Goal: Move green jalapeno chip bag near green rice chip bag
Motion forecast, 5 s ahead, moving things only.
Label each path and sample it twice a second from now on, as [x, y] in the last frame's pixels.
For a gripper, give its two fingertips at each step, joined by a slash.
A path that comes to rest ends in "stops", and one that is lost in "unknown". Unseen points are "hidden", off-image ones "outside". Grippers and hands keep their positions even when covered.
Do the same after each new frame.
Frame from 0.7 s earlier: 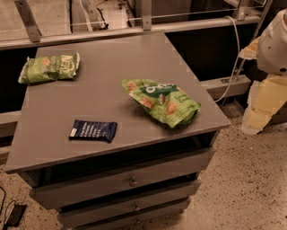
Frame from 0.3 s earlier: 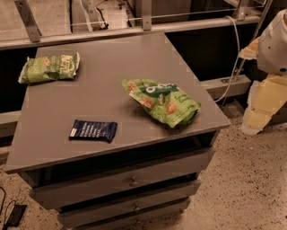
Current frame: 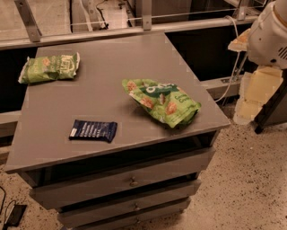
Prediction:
robot gripper with yellow fingers: [240, 122]/[229, 48] [203, 90]/[190, 21] [175, 73]/[163, 8] [152, 63]/[143, 2] [126, 58]/[118, 1] [100, 55]/[92, 3] [88, 58]/[79, 7] [81, 64]/[72, 14] [71, 73]/[63, 25] [64, 78]/[58, 33] [60, 83]/[58, 41]

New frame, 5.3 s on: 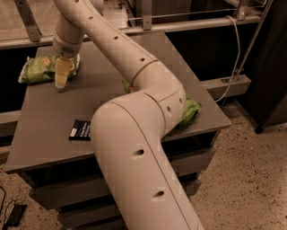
green jalapeno chip bag: [49, 68] [46, 70] [45, 69] [47, 68] [50, 62] [59, 54] [78, 50] [98, 47] [119, 47] [133, 64] [135, 72]
robot gripper with yellow fingers: [60, 87]/[60, 47] [61, 87]/[62, 55] [61, 82]/[63, 63] [63, 73]/[64, 65] [67, 63]/[67, 56] [76, 53]/[76, 47] [94, 48]/[93, 41] [115, 42]/[113, 37] [138, 40]/[135, 35] [152, 60]/[148, 53] [155, 72]/[149, 55]

